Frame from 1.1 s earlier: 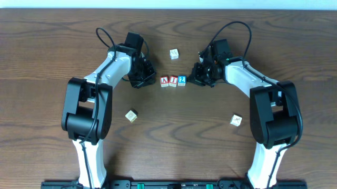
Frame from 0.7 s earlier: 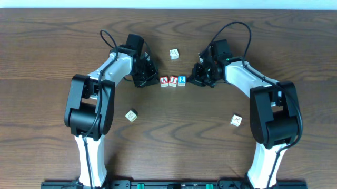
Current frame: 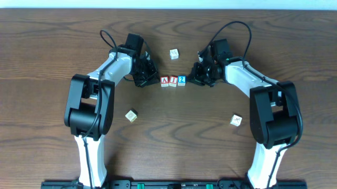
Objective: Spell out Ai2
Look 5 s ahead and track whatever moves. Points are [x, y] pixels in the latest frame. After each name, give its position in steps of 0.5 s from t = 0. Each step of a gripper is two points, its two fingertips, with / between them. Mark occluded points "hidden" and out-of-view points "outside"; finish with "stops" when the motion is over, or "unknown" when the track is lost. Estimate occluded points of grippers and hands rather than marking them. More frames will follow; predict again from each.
robot's left gripper: [163, 77]/[164, 76] [163, 76]/[163, 76] [163, 77]/[163, 77] [161, 77]/[161, 77] [144, 52]/[145, 52] [126, 80]/[126, 80] [104, 111]/[133, 116] [104, 114]/[132, 119] [84, 118]/[114, 122] [92, 122]/[119, 125] [92, 124]/[118, 126]
robot's right gripper: [187, 79]/[187, 79] [184, 80]/[184, 80] [186, 79]/[186, 79] [188, 80]/[188, 80] [202, 50]/[202, 50] [221, 77]/[221, 77] [225, 130]/[254, 121] [225, 132]/[254, 123] stops

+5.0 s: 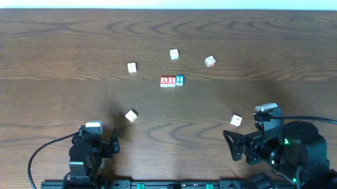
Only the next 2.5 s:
robot's right gripper: [225, 132]/[254, 124] [225, 132]/[254, 124] [231, 127]/[261, 117] [233, 134]/[263, 125] [221, 140]/[246, 131] [219, 141]/[243, 132]

